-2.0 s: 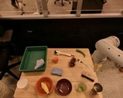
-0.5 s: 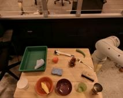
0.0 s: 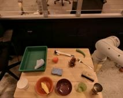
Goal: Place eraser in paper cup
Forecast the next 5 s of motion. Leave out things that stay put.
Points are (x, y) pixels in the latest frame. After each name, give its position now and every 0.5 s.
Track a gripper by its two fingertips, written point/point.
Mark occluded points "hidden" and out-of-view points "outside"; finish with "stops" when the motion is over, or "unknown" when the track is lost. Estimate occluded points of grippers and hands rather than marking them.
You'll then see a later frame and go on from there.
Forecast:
wooden board eraser: (88, 76) (88, 76) (88, 76) (88, 76) (88, 76) (88, 76) (88, 76) (88, 75) (87, 73) (81, 70) (74, 68)
robot's right gripper: (95, 71)/(92, 57) (94, 71)/(92, 57) (91, 72)/(93, 60) (88, 75)/(90, 63) (89, 78)/(91, 67) (91, 80)/(93, 69) (89, 81)/(91, 71) (89, 77)/(90, 74) (89, 73)/(89, 72) (84, 70)/(84, 69) (78, 67)/(77, 66)

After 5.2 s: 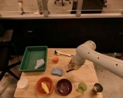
wooden board eraser: (71, 67) (72, 67) (70, 68) (57, 70) (44, 73) (37, 76) (35, 77) (29, 77) (20, 77) (20, 80) (20, 82)
robot's right gripper: (74, 66)/(74, 65) (74, 66)/(74, 66) (73, 67)/(72, 66) (60, 68)/(60, 67) (47, 70)/(47, 69) (38, 74)/(38, 73) (38, 74)/(38, 73) (34, 73)/(33, 72) (24, 73)/(23, 73) (21, 77)/(20, 77) (23, 80)/(22, 80)

